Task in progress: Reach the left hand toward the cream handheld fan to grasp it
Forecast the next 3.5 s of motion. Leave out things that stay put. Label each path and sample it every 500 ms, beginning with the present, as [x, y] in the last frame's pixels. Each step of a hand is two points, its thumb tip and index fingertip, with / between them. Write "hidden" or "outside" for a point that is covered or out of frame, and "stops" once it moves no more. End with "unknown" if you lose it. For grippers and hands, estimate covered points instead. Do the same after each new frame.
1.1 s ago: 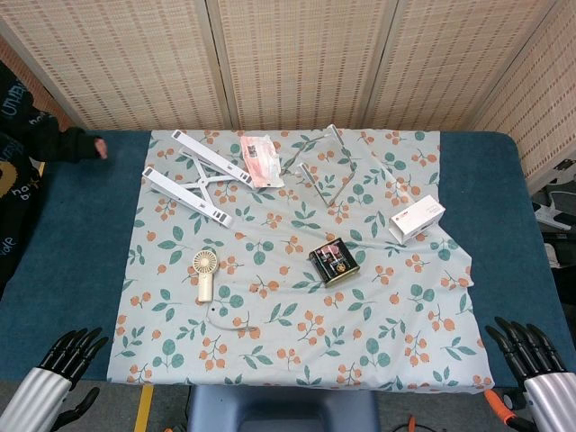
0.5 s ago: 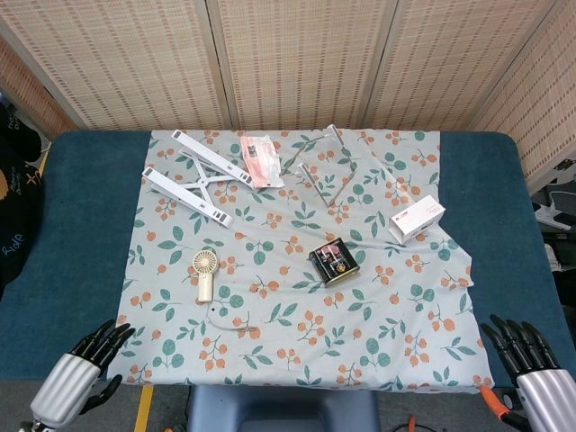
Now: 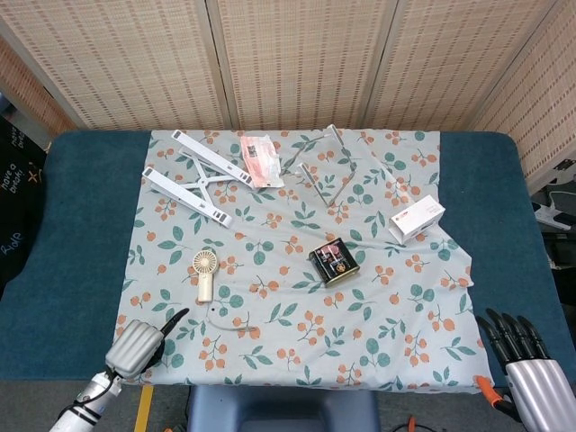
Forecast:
left robot hand: [163, 341]/[188, 310] [175, 316]/[198, 287] [179, 307]/[200, 278] [180, 304]/[201, 274] stops

